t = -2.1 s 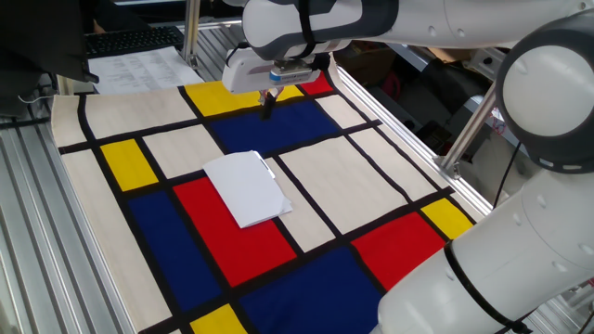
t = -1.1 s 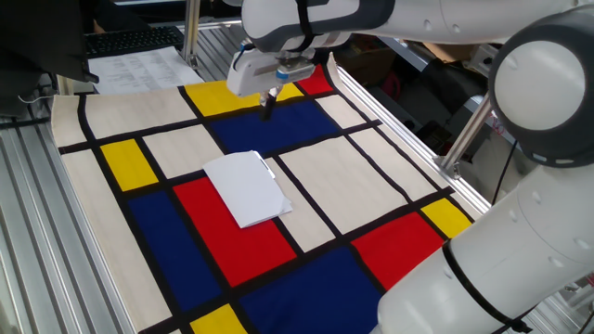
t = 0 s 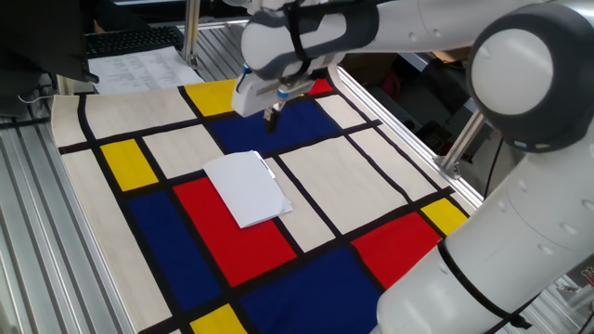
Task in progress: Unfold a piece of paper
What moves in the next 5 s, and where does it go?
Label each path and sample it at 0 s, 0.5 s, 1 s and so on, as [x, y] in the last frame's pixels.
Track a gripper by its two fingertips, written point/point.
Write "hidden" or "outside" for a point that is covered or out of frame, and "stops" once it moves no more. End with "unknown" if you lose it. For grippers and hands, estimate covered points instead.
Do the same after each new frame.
gripper: [269, 134]/[269, 134] [269, 141]/[269, 141] [269, 142]/[269, 142] [269, 142]/[269, 142] [267, 145]/[267, 145] [267, 146]/[267, 146] [268, 146]/[268, 146] [270, 147]/[270, 147] [267, 151]/[267, 151] [276, 158]/[276, 158] [276, 174]/[276, 174]

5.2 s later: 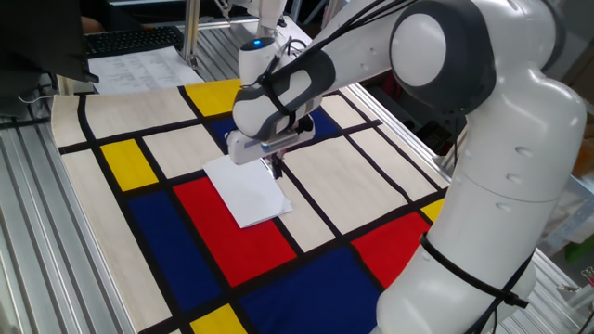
gripper: [278, 177]/[278, 177] [279, 179]/[279, 179] [280, 183]/[280, 183] [281, 183]/[281, 183] [283, 187]/[283, 187] [285, 191]/[285, 191] [285, 191]/[285, 191] [285, 191]/[285, 191] [309, 195]/[279, 205] [310, 197]/[281, 204] [303, 197]/[273, 202]

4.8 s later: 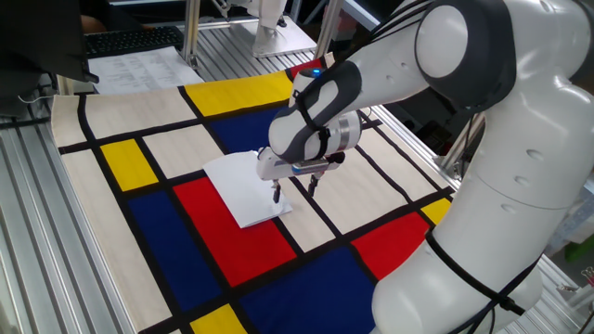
gripper: [306, 196]/[276, 202] [299, 199]/[268, 203] [298, 202]/[267, 205] [293, 204]/[263, 205] [291, 205]/[260, 206] [291, 205]/[260, 206] [291, 205]/[260, 206] [290, 205]/[261, 206] [272, 203]/[272, 203] [266, 198]/[266, 198] [259, 196]/[259, 196]

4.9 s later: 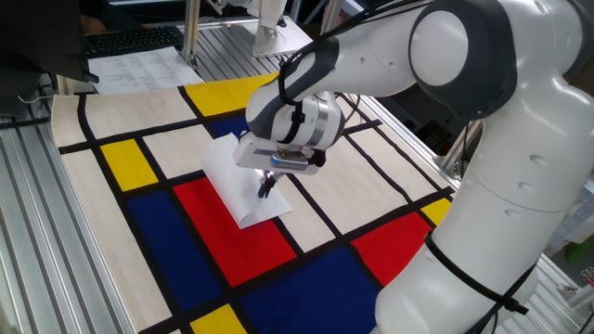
gripper: [261, 197]/[261, 197] [256, 196]/[256, 196] [249, 196]/[249, 196] [243, 198]/[243, 198] [236, 201]/[236, 201] [230, 198]/[230, 198] [226, 203]/[226, 203] stops

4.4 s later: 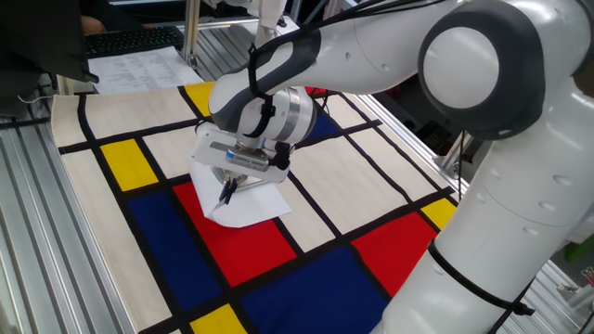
gripper: [223, 203]/[223, 203] [223, 203]/[223, 203] [223, 203]/[223, 203] [222, 203]/[222, 203] [223, 204]/[223, 204] [223, 204]/[223, 204] [223, 204]/[223, 204] [223, 204]/[223, 204] [240, 207]/[204, 198] [233, 209]/[201, 193] [231, 210]/[200, 191]

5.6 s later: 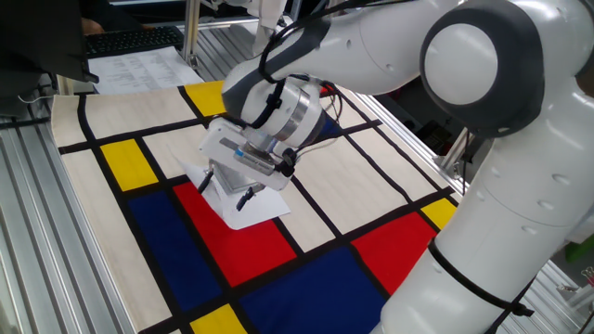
white sheet of paper: [234, 191] [230, 192] [227, 192] [224, 193] [220, 196] [217, 199] stops
gripper: [236, 209]/[202, 195] [237, 208]/[203, 196] [235, 203]/[199, 191] [235, 194]/[198, 182] [236, 197]/[199, 188] [238, 195]/[200, 189] [238, 195]/[200, 189] [238, 195]/[200, 189] [236, 194]/[202, 189] [220, 192]/[220, 192] [216, 195]/[216, 195]

